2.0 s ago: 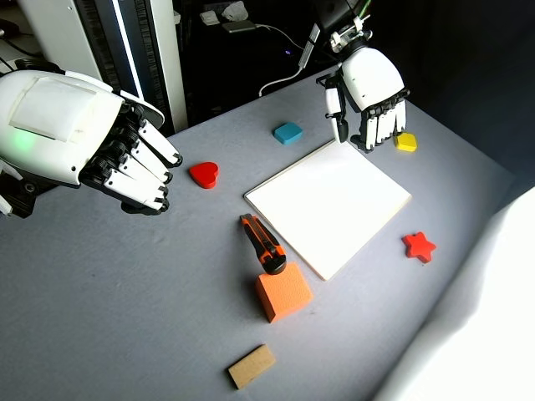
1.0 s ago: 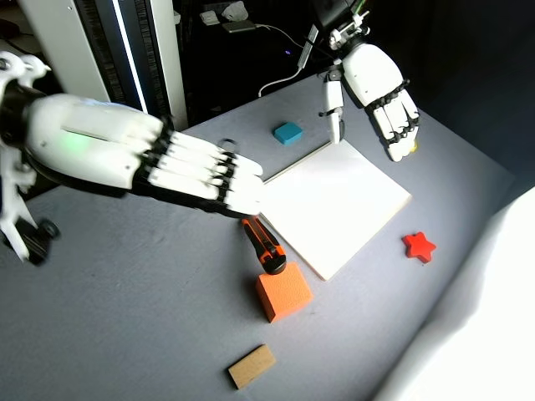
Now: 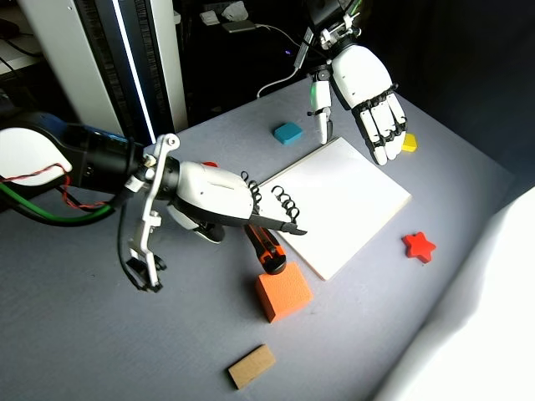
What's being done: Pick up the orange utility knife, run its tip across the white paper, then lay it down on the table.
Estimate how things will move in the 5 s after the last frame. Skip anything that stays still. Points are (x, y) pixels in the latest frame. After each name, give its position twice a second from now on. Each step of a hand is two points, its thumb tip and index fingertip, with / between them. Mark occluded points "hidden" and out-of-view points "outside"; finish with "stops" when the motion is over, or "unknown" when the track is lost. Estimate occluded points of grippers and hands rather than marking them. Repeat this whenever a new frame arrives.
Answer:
orange and black utility knife: (264, 245) (264, 245) (264, 245) (265, 244) (267, 239) hidden hidden hidden (312, 186) stops
orange cube: (284, 292) (284, 292) (284, 292) (284, 292) (282, 292) (256, 305) stops
left robot hand: (217, 237)/(301, 212) (231, 249)/(311, 221) (244, 258)/(317, 233) (250, 263)/(313, 243) (261, 256)/(299, 251) (260, 271)/(270, 259) (268, 266)/(281, 255) (300, 251)/(308, 237) (351, 217)/(345, 198) (355, 218)/(350, 197) (355, 208)/(351, 190)
right robot hand: (325, 141)/(381, 162) (324, 142)/(382, 163) (322, 143)/(379, 165) (322, 145)/(377, 166) (322, 145)/(377, 167) (324, 146)/(379, 168) (324, 146)/(379, 168) (325, 146)/(381, 169) stops

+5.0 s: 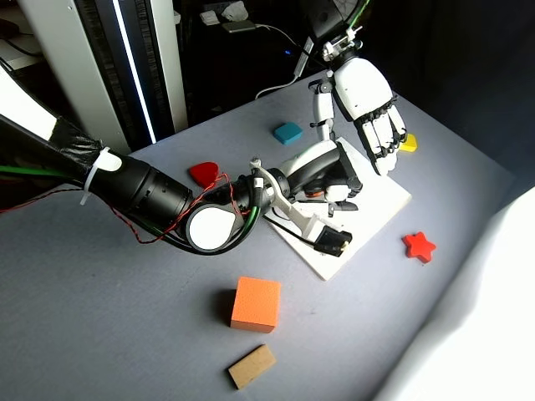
orange and black utility knife: (314, 188) (291, 196) (279, 202) hidden hidden hidden hidden (243, 230) (243, 241) stops
left robot hand: (354, 207)/(351, 189) (332, 215)/(327, 196) (323, 222)/(317, 203) (280, 241)/(283, 227) (233, 263)/(247, 252) (215, 269)/(253, 251) (208, 268)/(277, 238) (207, 267)/(298, 228) (218, 267)/(311, 224) (219, 236)/(287, 228) (204, 234)/(238, 239)
right robot hand: (327, 150)/(382, 173) (327, 150)/(384, 172) (327, 151)/(383, 173) (327, 151)/(383, 173) (327, 151)/(383, 172) (327, 151)/(382, 172) (326, 151)/(382, 172) (326, 151)/(381, 172) (327, 151)/(381, 172) (332, 150)/(371, 168) (328, 148)/(352, 154)

